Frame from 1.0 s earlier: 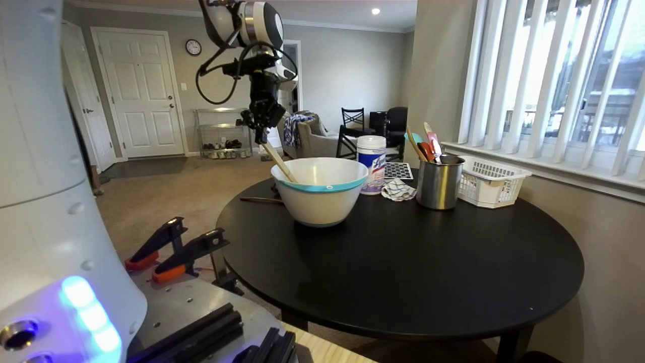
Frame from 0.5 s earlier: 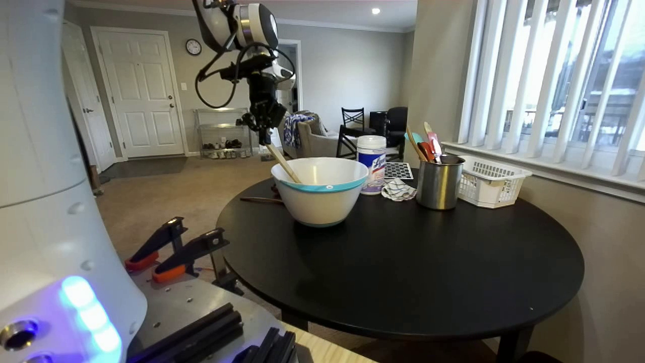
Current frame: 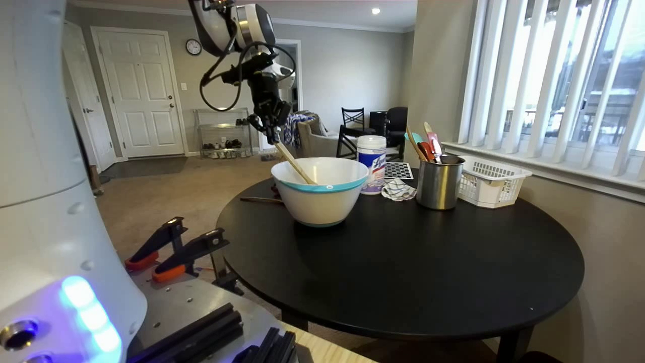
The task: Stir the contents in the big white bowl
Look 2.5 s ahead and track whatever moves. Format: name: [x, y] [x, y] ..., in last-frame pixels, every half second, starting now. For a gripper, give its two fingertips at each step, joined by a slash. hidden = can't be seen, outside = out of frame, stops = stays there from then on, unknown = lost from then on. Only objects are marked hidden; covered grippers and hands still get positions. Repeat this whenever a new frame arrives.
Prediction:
wooden spoon: [305, 174] [311, 174] [308, 174] [299, 190] stops
gripper: [276, 142]/[273, 144] [280, 141]/[277, 143] [279, 137]/[276, 139] [275, 128]/[264, 135] [281, 122]/[257, 135] [282, 120]/[256, 135]

